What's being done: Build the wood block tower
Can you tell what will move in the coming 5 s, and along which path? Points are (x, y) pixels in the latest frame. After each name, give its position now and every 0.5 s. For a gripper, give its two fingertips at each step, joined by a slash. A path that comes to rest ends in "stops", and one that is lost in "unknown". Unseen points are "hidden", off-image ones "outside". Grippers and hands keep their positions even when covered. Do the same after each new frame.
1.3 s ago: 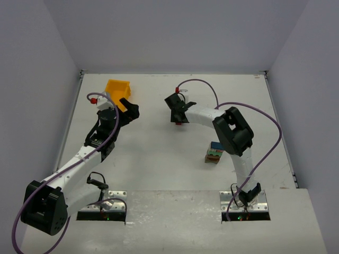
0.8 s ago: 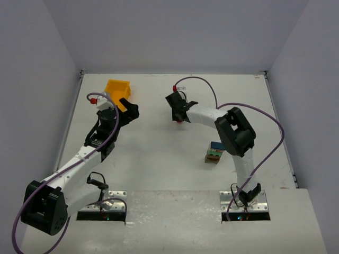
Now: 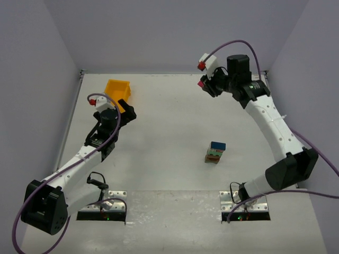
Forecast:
red triangular roof block: (203, 84) (215, 131) (218, 142) stops
robot's left gripper: (115, 115)/(132, 108) (117, 114)/(134, 109) (117, 114)/(134, 109) (117, 114)/(134, 109) (118, 115)/(135, 110) (119, 115)/(136, 111) (120, 115)/(137, 112) (121, 115)/(139, 111) stops
robot's right gripper: (202, 88)/(205, 84) (215, 135)/(217, 129) (218, 144)/(219, 139) (218, 146)/(219, 141) stops

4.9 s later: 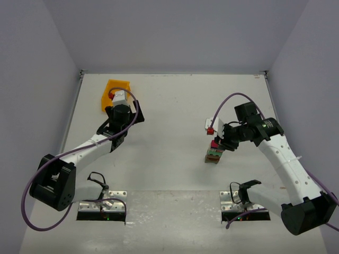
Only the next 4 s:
robot's left gripper: (123, 114)/(140, 112) (123, 114)/(140, 111) (123, 114)/(141, 112) (123, 114)/(141, 111) (122, 114)/(140, 111) (119, 110)/(136, 103) (113, 115)/(130, 106) stops
robot's right gripper: (218, 147)/(218, 142) (218, 147)/(218, 141) (218, 147)/(219, 140) (217, 152)/(219, 136) (212, 148)/(217, 129) (196, 98)/(211, 86) (217, 107)/(235, 110) (234, 122)/(251, 131) (236, 123)/(251, 133)

